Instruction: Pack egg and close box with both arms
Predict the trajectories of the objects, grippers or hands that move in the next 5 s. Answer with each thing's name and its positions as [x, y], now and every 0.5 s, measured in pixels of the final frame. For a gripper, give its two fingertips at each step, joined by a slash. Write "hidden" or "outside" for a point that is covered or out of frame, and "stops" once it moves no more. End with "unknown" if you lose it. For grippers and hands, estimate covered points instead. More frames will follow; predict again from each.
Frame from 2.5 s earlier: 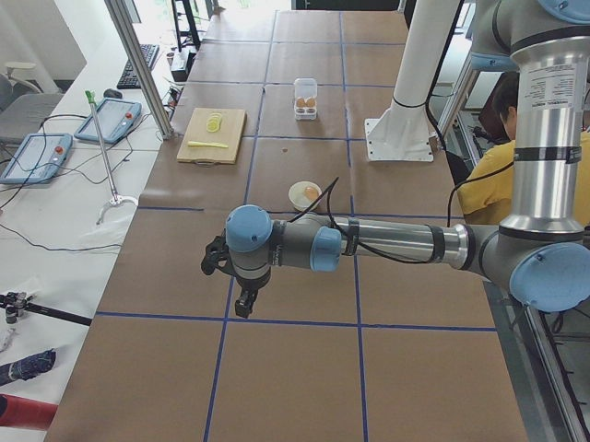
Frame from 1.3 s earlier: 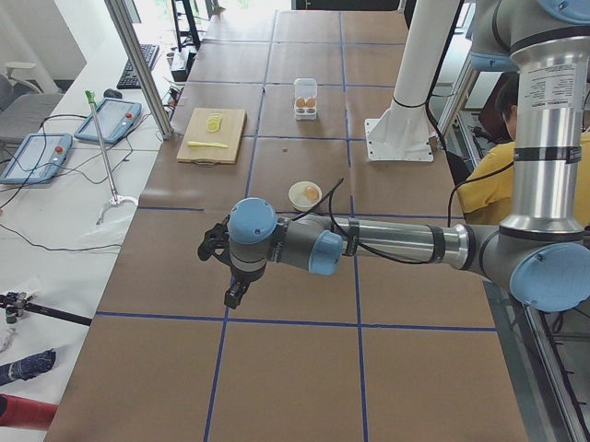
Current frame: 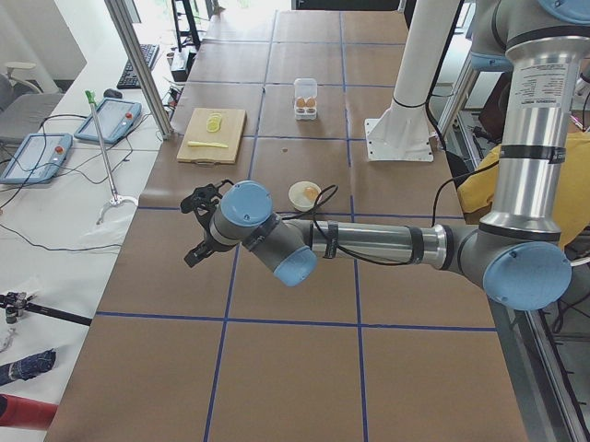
robot's left gripper: [195, 259]/[223, 239] [201, 268]/[228, 247] [203, 277]/[229, 255] [204, 278]/[230, 257] [202, 249]/[229, 231] [215, 219]/[242, 205] [249, 198]/[269, 181] [283, 188]/[294, 171] [297, 198]/[305, 184] [302, 201]/[310, 187] [304, 201]/[313, 188]

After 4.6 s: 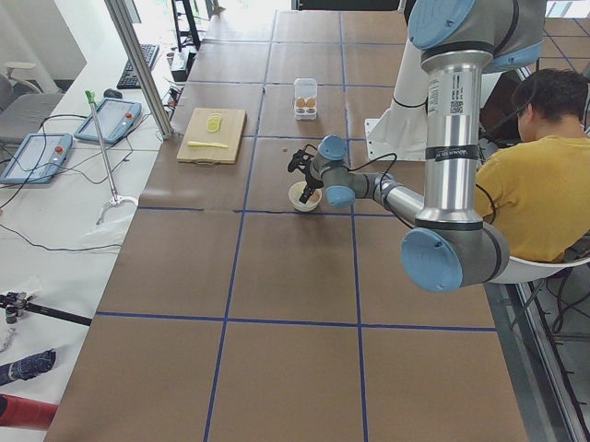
brown egg: [313, 195] [314, 196] [314, 196] [304, 179] [295, 163] [289, 147] [293, 131] [298, 114] [302, 101] [304, 103] [306, 105]
robot's left gripper: [302, 201]/[311, 188] [305, 202]/[314, 189] [307, 202]/[315, 190] [308, 200]/[314, 191] [304, 188]/[311, 179] [284, 150]/[293, 143] [284, 112]/[293, 107] [296, 98]/[305, 94] [300, 97]/[309, 94] [302, 102]/[311, 99] [303, 102]/[313, 99]

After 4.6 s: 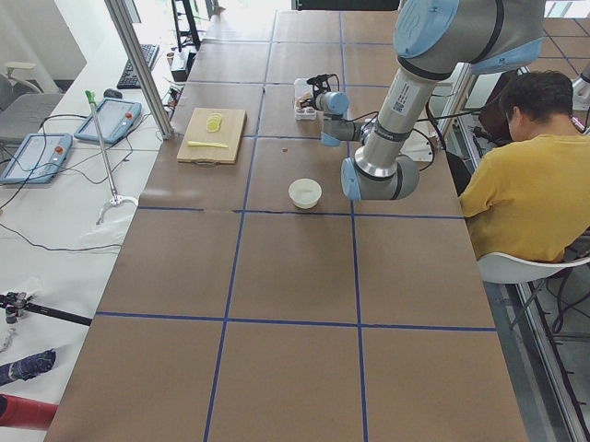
robot's left gripper: [303, 102]/[312, 99] [303, 102]/[314, 99] [300, 101]/[318, 96] [292, 95]/[310, 90] [271, 105]/[291, 98] [219, 143]/[242, 136] [194, 227]/[217, 213] [229, 309]/[247, 281] [252, 321]/[264, 288] [245, 314]/[258, 282] [240, 309]/[254, 277]
robot's right gripper: [300, 12]/[298, 6] [300, 12]/[298, 5] [300, 12]/[298, 6] [300, 12]/[298, 5] [299, 11]/[297, 4] [299, 10]/[296, 2] [298, 9]/[296, 1] [297, 7]/outside [297, 20]/[295, 13] [299, 54]/[299, 48] [300, 83]/[300, 82]

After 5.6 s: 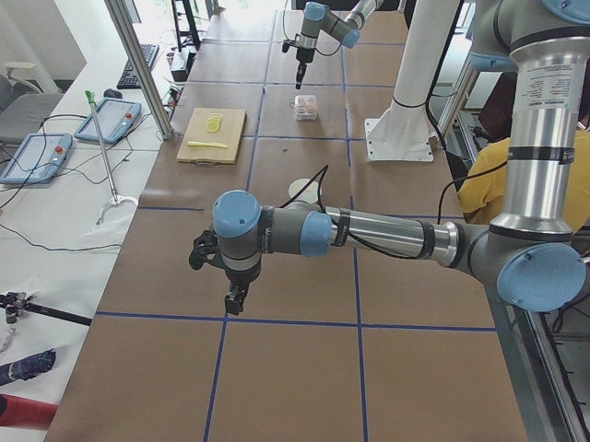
robot's right gripper: [297, 89]/[297, 89] [291, 69]/[291, 68] [289, 35]/[288, 27] [298, 12]/[296, 3] [304, 10]/[303, 1] stops

